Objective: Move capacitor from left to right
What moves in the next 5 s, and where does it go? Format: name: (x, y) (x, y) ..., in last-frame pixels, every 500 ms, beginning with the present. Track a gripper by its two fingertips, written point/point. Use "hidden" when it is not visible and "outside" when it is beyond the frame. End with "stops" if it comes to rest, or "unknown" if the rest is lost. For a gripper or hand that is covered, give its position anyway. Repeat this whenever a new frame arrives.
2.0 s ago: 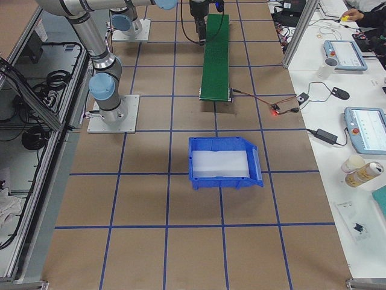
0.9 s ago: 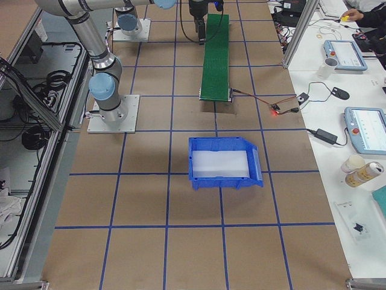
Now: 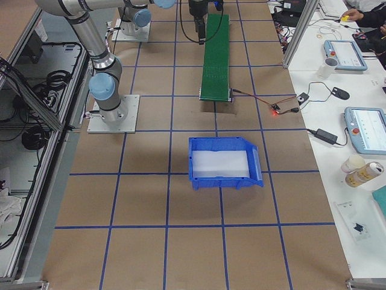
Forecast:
robot's left gripper: outside outside outside outside/(194, 2) outside/(194, 3) outside/(194, 4) (194, 2)/(193, 4) outside/(194, 1) outside (217, 1)/(216, 4) (219, 14)/(218, 16)

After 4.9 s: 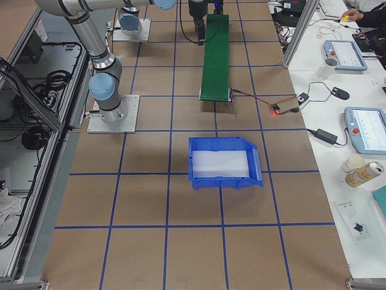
robot's left gripper: (218, 13)/(218, 15) (220, 16)/(220, 18) (220, 18)/(220, 20) (220, 19)/(220, 21) (220, 19)/(219, 21) (219, 20)/(219, 22) (218, 21)/(218, 25) (216, 18)/(218, 26) (212, 0)/(214, 8) outside outside
robot's right gripper: (198, 34)/(201, 45) (198, 34)/(201, 45) (198, 34)/(201, 45) (198, 34)/(201, 45) (198, 34)/(201, 45) (199, 35)/(201, 46) (203, 40)/(206, 52) (213, 57)/(215, 69) (216, 69)/(217, 83) stops

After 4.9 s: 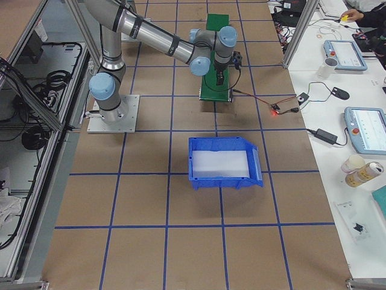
dark cylindrical capacitor: hidden hidden hidden hidden hidden hidden hidden hidden hidden (215, 86) (219, 99)
robot's right gripper: (216, 71)/(218, 85) (216, 71)/(218, 85) (216, 72)/(217, 86) (216, 73)/(217, 87) (215, 73)/(217, 87) (215, 74)/(217, 88) (216, 74)/(217, 88) (216, 73)/(216, 86) (215, 71)/(214, 85) (214, 82)/(214, 89) (219, 84)/(220, 88)

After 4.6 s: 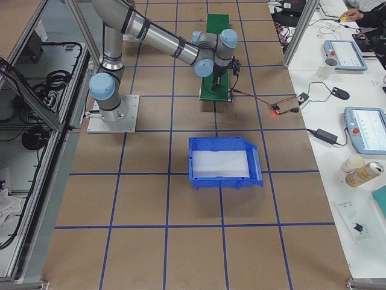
dark cylindrical capacitor: (215, 86) (219, 101) (223, 116) (224, 132) (219, 152) (213, 168) (206, 175) stops
robot's right gripper: (214, 83)/(214, 89) (220, 84)/(221, 89) (227, 102)/(229, 106) (223, 135)/(227, 140) (223, 158)/(228, 163) (220, 150)/(230, 159) (219, 112)/(231, 126) (215, 74)/(223, 87) (208, 42)/(214, 54) (206, 34)/(209, 45) (207, 35)/(210, 46)

